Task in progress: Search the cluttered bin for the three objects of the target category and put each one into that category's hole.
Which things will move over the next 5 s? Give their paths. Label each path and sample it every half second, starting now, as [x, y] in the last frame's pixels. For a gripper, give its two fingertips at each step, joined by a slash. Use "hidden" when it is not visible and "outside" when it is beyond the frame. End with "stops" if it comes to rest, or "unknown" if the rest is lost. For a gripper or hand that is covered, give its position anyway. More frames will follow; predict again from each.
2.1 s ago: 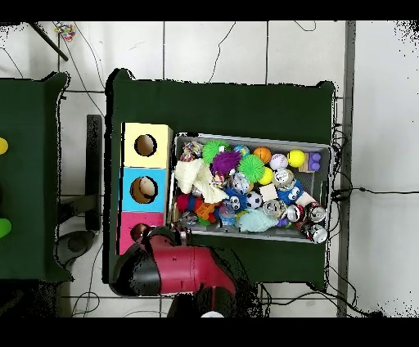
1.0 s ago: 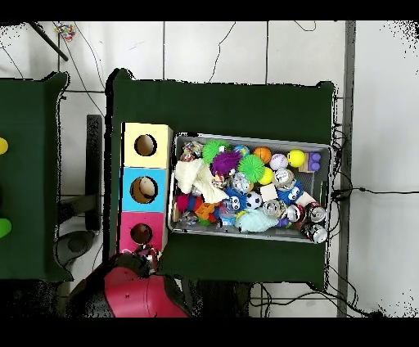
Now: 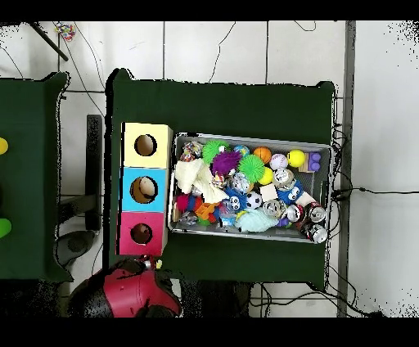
small yellow plush toy: [156, 264] [149, 266] [141, 268] [138, 269] [137, 276] [139, 263] [141, 250] hidden hidden hidden hidden
gripper: [151, 256]/[151, 256] [144, 257]/[144, 257] [136, 258]/[136, 258] [133, 258]/[133, 258] [131, 267]/[131, 267] [133, 252]/[133, 252] [143, 223]/[143, 223] [146, 208]/[146, 208] [145, 204]/[145, 204] [144, 199]/[144, 199] [145, 198]/[145, 198]

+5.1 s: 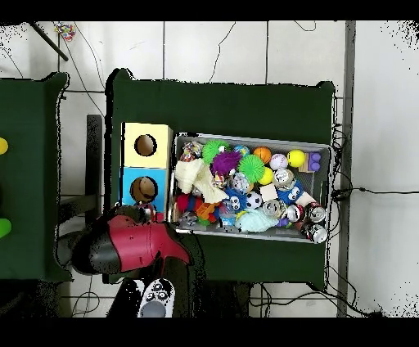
gripper: [147, 200]/[147, 200] [149, 213]/[149, 213] [139, 230]/[139, 230] [134, 231]/[134, 231] [145, 225]/[145, 225] [156, 218]/[156, 218] [156, 218]/[165, 218] [158, 219]/[158, 219] [157, 219]/[157, 219] [156, 219]/[156, 219] [148, 225]/[148, 225]

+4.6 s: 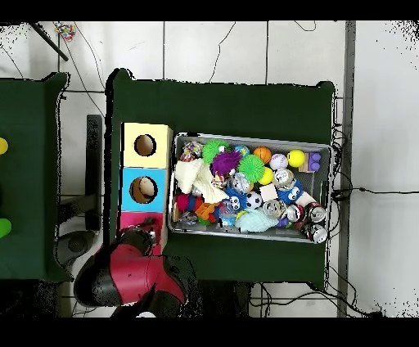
gripper: [156, 218]/[156, 218] [147, 228]/[147, 228] [143, 234]/[143, 234] [151, 233]/[151, 233] [163, 230]/[163, 230] [166, 233]/[166, 233] [160, 233]/[173, 231] [160, 233]/[173, 231] [157, 234]/[170, 232] [141, 240]/[154, 237] [142, 237]/[155, 234]

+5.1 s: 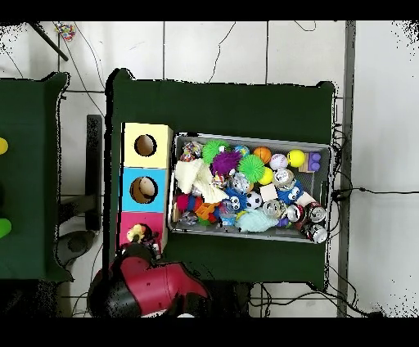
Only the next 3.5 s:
gripper: [144, 235]/[157, 232] [160, 230]/[172, 228] [161, 226]/[173, 224] [159, 227]/[172, 224] [150, 231]/[163, 229] [134, 234]/[149, 232] [143, 212]/[159, 211] [158, 215]/[174, 216]

